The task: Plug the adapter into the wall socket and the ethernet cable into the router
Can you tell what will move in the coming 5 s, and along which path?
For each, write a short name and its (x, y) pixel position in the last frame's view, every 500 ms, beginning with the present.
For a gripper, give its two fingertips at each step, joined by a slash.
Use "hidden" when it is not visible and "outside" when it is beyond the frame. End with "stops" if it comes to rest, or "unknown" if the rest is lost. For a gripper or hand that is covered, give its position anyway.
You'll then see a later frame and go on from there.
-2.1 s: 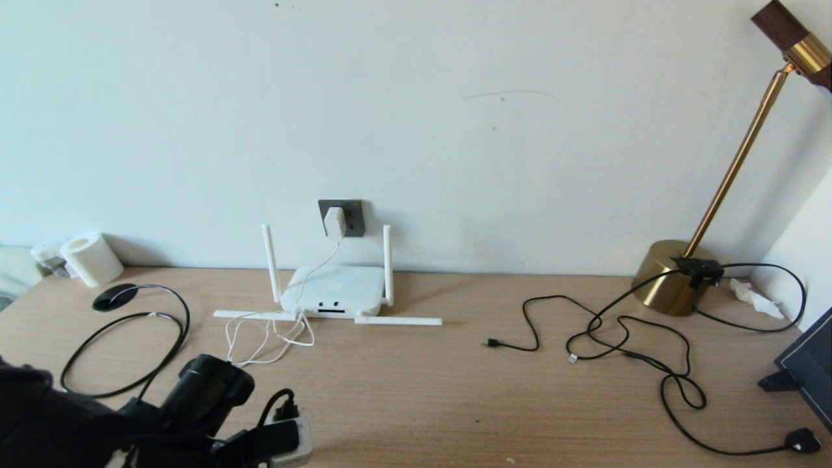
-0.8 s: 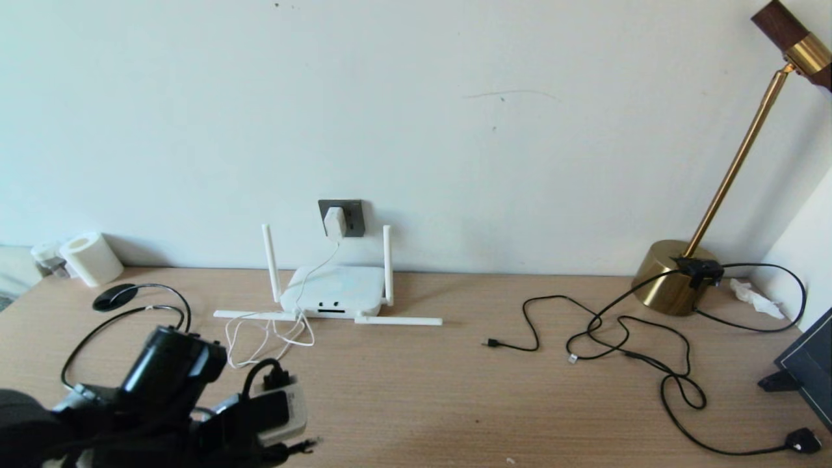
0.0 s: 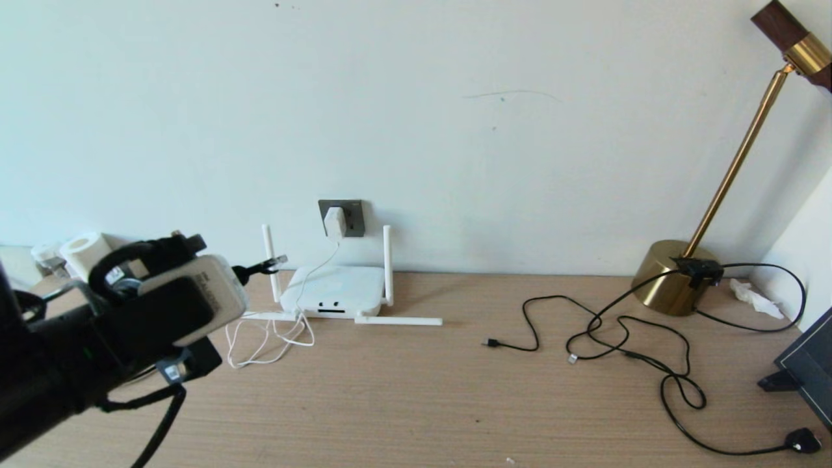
black ethernet cable: (146, 325) (178, 299) (211, 295) (257, 283) (310, 284) (341, 287) (350, 289) stops
left gripper: (244, 269)/(247, 277) (305, 195)/(307, 205) (374, 196)/(376, 205) (458, 195)/(461, 204) (543, 242)/(546, 252) (584, 261)/(587, 271) (585, 263)/(588, 274) (587, 266)/(589, 276) (585, 267)/(587, 278) (580, 259)/(587, 294) (575, 227)/(588, 320)
right gripper: outside outside outside (786, 235)/(785, 243) (698, 248)/(697, 256) (653, 259)/(653, 268) (627, 265)/(627, 276) (622, 266)/(622, 279) (619, 266)/(619, 277) (615, 265)/(615, 274) (609, 252)/(609, 261)

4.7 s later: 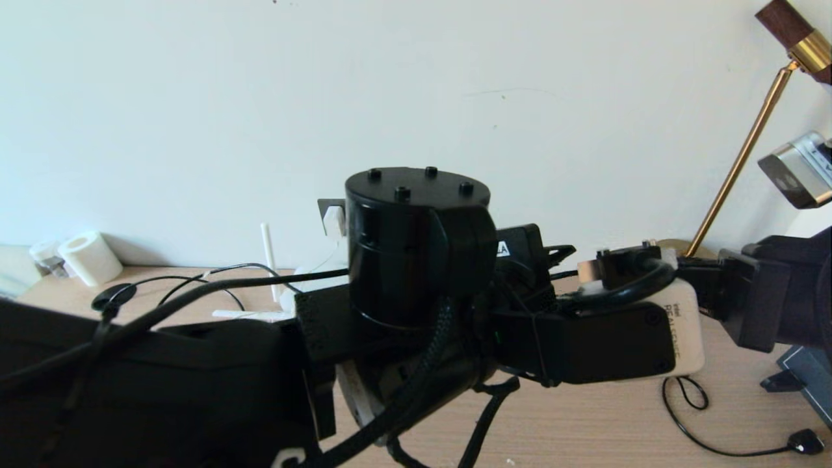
black ethernet cable: (351, 296) (353, 287) (360, 282) (367, 282) (370, 291) (373, 297) (374, 302) (374, 309) (375, 314) (376, 318) (377, 322)
left gripper: (576, 250)/(588, 309) (575, 207)/(588, 330) (619, 201)/(611, 335) (673, 180)/(644, 330) (721, 152)/(673, 320) (742, 160)/(685, 332) (753, 175)/(692, 347) (759, 190)/(695, 360) (759, 221)/(707, 359) (754, 264)/(725, 344) (749, 308)/(744, 330)
right gripper: (614, 264)/(614, 273) (605, 241)/(605, 250) (652, 218)/(651, 237) (695, 207)/(692, 234) (709, 226)/(702, 256) (720, 236)/(712, 266) (725, 247)/(718, 275) (721, 263)/(717, 289) (720, 274)/(719, 300) (723, 280)/(723, 309) (726, 286)/(727, 317)

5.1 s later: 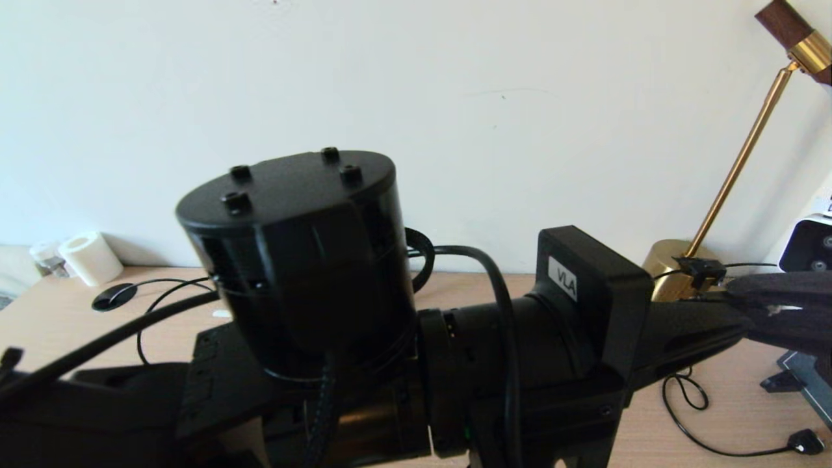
black ethernet cable: (377, 322) (375, 326) (338, 341) (269, 356) (254, 350) stops
left gripper: (749, 313)/(746, 328) (745, 319)/(742, 332) (656, 328)/(653, 340) (467, 346)/(466, 354) (369, 369)/(369, 376) (392, 347)/(392, 354) (402, 350)/(405, 359) (413, 353)/(416, 363) (423, 339)/(423, 360) (436, 329)/(431, 370) (443, 326)/(435, 377)
right gripper: (727, 287)/(728, 319) (735, 275)/(725, 334) (728, 253)/(696, 357) (691, 266)/(663, 359) (714, 306)/(697, 343) outside outside outside outside outside outside

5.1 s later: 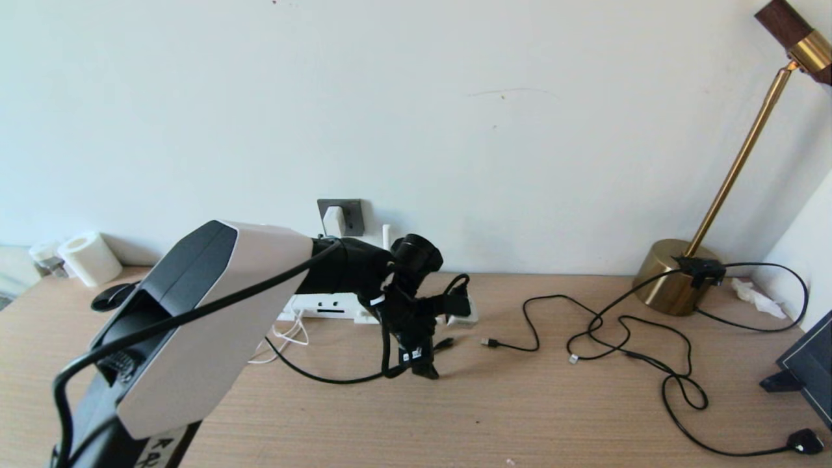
black ethernet cable: (254, 346) (254, 345) (256, 338) (277, 317) (299, 297) (317, 303) (336, 313) stops
left gripper: (443, 326)/(435, 378) (438, 335)/(433, 370) (432, 354)/(430, 361) (468, 305)/(466, 313) (504, 256)/(502, 265) (527, 273)/(527, 282) (550, 299)/(550, 310) (560, 302)/(560, 313) (568, 302)/(568, 313) (584, 272)/(583, 284) (588, 274)/(586, 285)
right gripper: outside outside outside outside outside outside (715, 306)/(715, 316) (697, 296)/(688, 314) (676, 286)/(657, 312) (676, 271)/(641, 299) (657, 270)/(642, 283)

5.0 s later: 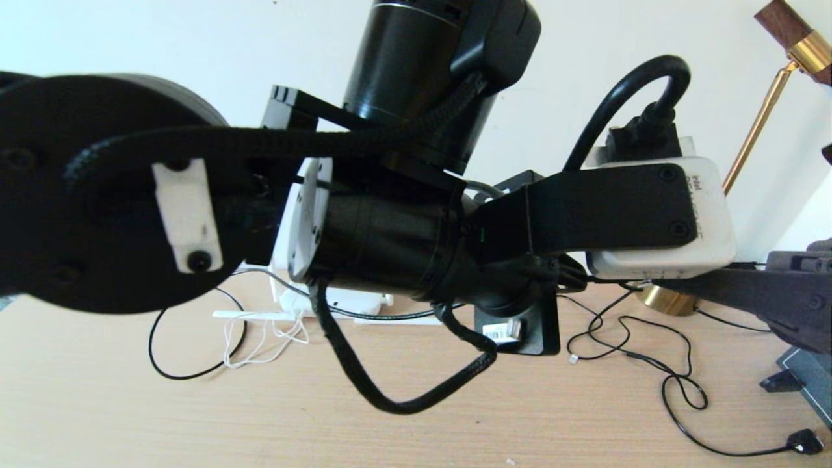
black ethernet cable: (338, 309) (340, 309) (346, 315) (346, 320) (346, 328) (352, 315) (363, 302) (374, 299) stops
left gripper: (588, 274)/(586, 285) (592, 273)/(591, 284) (603, 282)/(602, 292) (604, 287)/(602, 302) (614, 260)/(608, 325) (649, 195)/(653, 289) (701, 173)/(697, 324) (747, 123)/(717, 325) (748, 109)/(711, 319) (729, 120)/(696, 319) (710, 131)/(681, 319)
right gripper: (657, 270)/(642, 283) (653, 273)/(643, 283) (653, 278)/(647, 289) (650, 285)/(647, 294) (647, 289)/(646, 298) (667, 257)/(666, 271) (685, 227)/(687, 250) (716, 225)/(714, 252) (729, 227)/(723, 255) stops

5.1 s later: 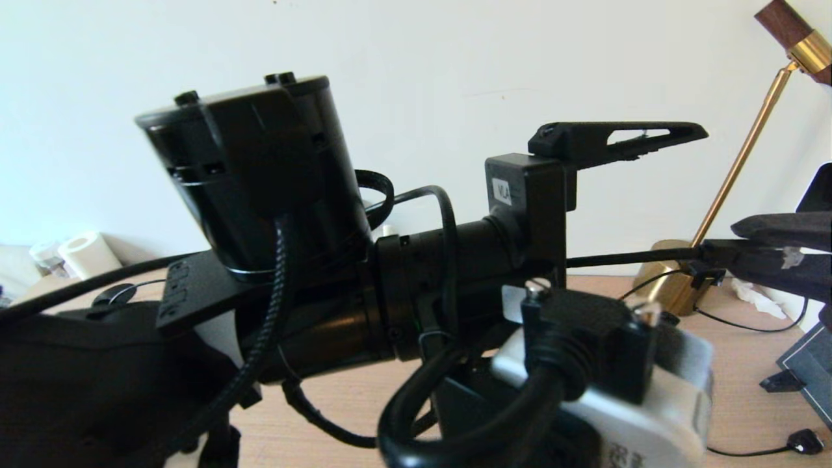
black ethernet cable: (377, 299) (380, 302) (381, 302) (385, 302) (395, 302) (293, 304) (216, 340) (210, 357) (221, 362) (224, 367) (226, 372)
left gripper: (707, 133)/(679, 319) (743, 145)/(705, 326) (737, 204)/(719, 295) (738, 246)/(736, 262) (738, 242)/(736, 261) (525, 214)/(526, 228) (361, 241)/(362, 250) (326, 275)/(328, 282) (325, 298)/(328, 304) (325, 306)/(327, 313) (324, 313)/(326, 320)
right gripper: (732, 227)/(718, 256) (725, 236)/(712, 264) (725, 237)/(715, 266) (734, 225)/(724, 272) (750, 180)/(739, 302) (789, 271)/(797, 366) outside outside outside outside outside

